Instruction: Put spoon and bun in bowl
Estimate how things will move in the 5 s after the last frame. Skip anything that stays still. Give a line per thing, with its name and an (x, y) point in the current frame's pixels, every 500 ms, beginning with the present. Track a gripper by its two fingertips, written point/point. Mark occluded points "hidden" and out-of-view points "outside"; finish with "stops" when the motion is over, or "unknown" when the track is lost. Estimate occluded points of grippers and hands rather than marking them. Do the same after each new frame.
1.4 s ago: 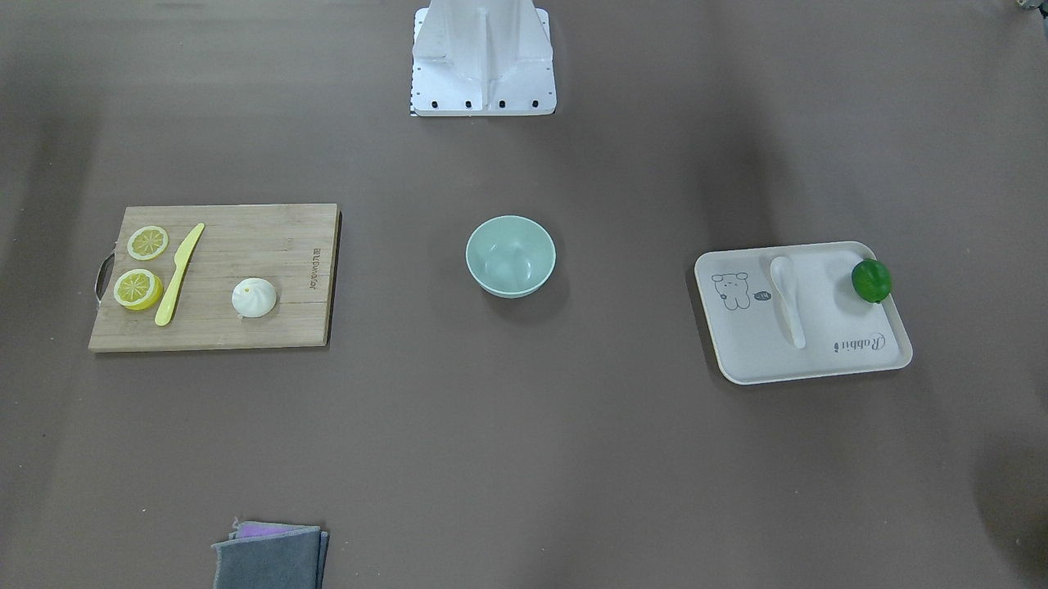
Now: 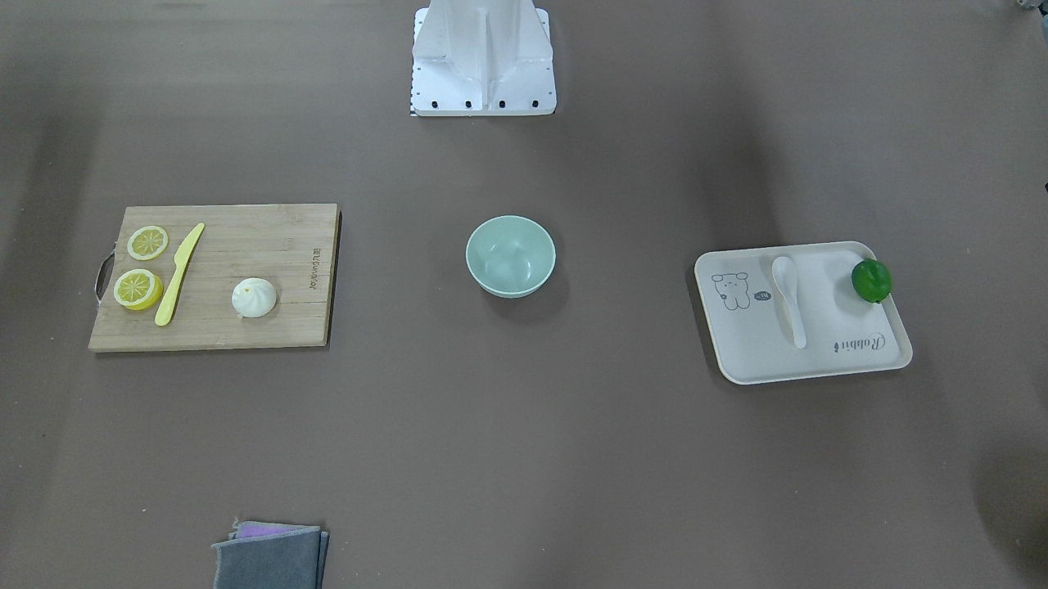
white steamed bun: (254, 296) (254, 296) (254, 296) (254, 296) (254, 296) (254, 296) (254, 296) (254, 296) (254, 303) (256, 308) (326, 288)
robot's left gripper: outside/(1046, 195) outside/(1046, 195) outside/(1045, 193) outside/(1041, 195) (1021, 248)/(961, 230) (922, 296)/(861, 284) (851, 332)/(792, 322) (843, 335)/(784, 324) (843, 334)/(783, 323) (843, 335)/(784, 324) (851, 334)/(793, 325)
robot's right gripper: outside outside outside outside outside (140, 229)/(78, 242) (250, 249)/(193, 261) (278, 274)/(227, 284) (270, 292)/(235, 299) (265, 300)/(249, 303) (362, 264)/(351, 265)

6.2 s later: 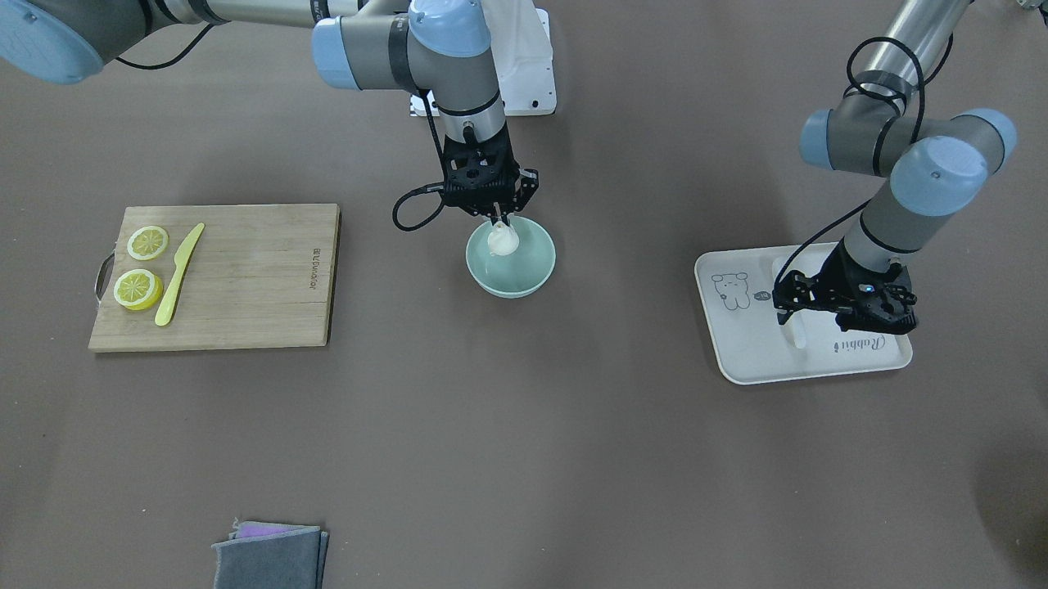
white soup spoon: (788, 296) (786, 295) (785, 295) (712, 286) (622, 280) (536, 278) stops
robot's left gripper: (836, 330)/(779, 323) (826, 326)/(778, 323) (794, 320)/(784, 319) (731, 310)/(721, 308) (594, 297)/(584, 296) (532, 291)/(519, 290) (619, 290)/(565, 282) (851, 302)/(788, 286) outside/(1009, 252) outside outside/(1043, 179)
robot's right gripper: (509, 233)/(500, 234) (531, 229)/(477, 235) (528, 233)/(469, 238) (453, 219)/(392, 226) (317, 223)/(252, 232) (247, 232)/(179, 242) (209, 235)/(139, 246) (60, 237)/outside outside outside outside

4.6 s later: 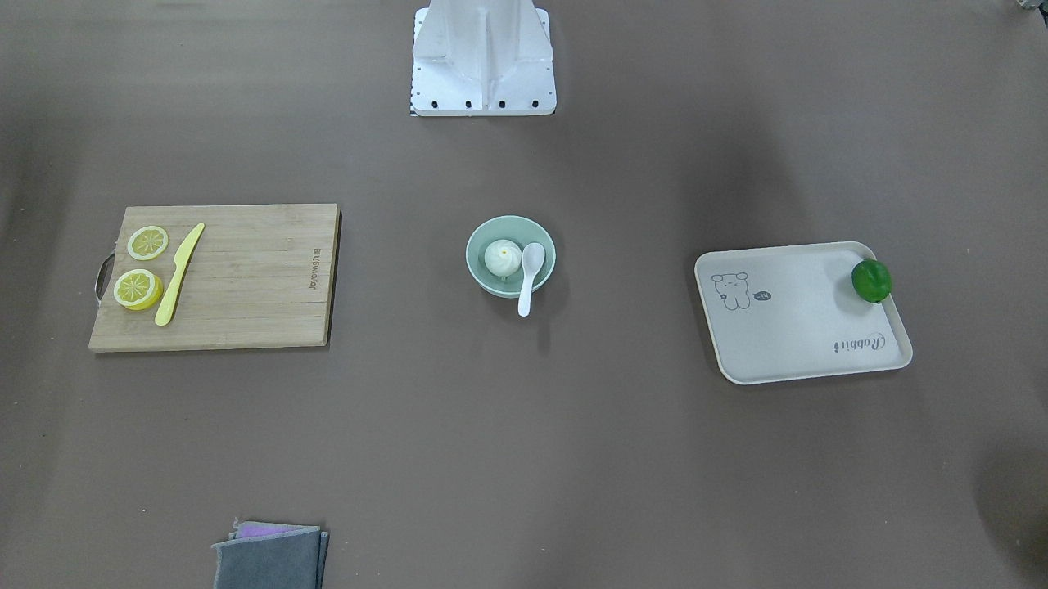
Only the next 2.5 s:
robot's left gripper: outside outside/(1043, 178) outside outside outside outside

